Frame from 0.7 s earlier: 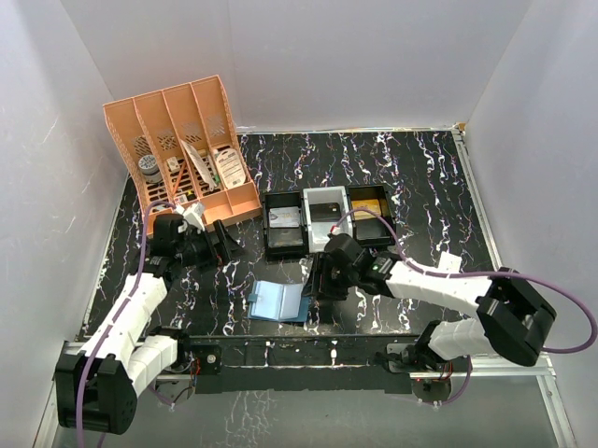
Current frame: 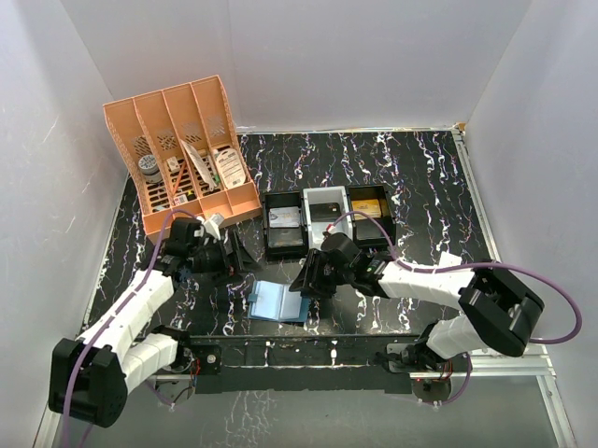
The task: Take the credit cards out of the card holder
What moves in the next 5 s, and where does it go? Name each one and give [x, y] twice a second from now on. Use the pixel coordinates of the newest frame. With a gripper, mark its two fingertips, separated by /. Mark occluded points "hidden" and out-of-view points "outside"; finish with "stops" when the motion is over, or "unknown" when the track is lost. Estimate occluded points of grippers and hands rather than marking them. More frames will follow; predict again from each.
blue card holder: [278, 301] [278, 301] [277, 302] [274, 305] [274, 305] [274, 305] [276, 304] [283, 303] [290, 301] stops
robot's left gripper: [245, 275]/[262, 269] [248, 288]/[269, 283] [252, 295]/[267, 292] [255, 304]/[267, 301] [250, 297]/[262, 295] [251, 301]/[265, 299] [251, 300]/[260, 299] [267, 305]/[270, 304] [273, 298]/[273, 298] [273, 299]/[274, 299] [275, 299]/[282, 297]
robot's right gripper: [292, 289]/[300, 292] [294, 286]/[303, 289] [293, 291]/[300, 294] [300, 304]/[300, 304] [300, 304]/[300, 304] [300, 304]/[300, 304] [300, 304]/[300, 304] [295, 301]/[295, 301] [301, 284]/[309, 286] [312, 293]/[320, 296] [307, 296]/[308, 296]

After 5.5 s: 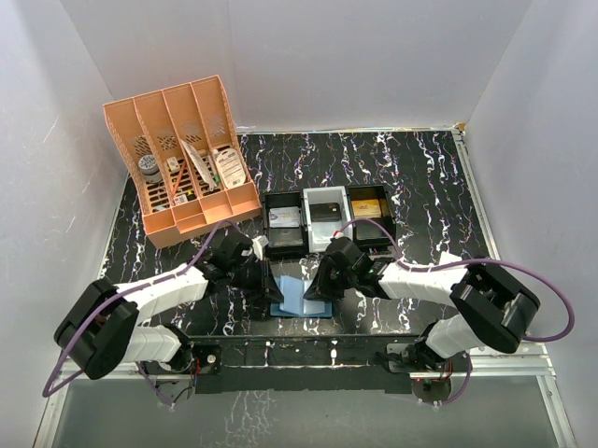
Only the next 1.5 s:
robot's left gripper: [284, 300]/[285, 299] [241, 254]/[271, 252] [163, 204]/[198, 193] [138, 193]/[176, 178]
robot's right gripper: [306, 296]/[306, 296] [335, 211]/[364, 216] [387, 165]/[425, 169] [406, 137]/[447, 142]

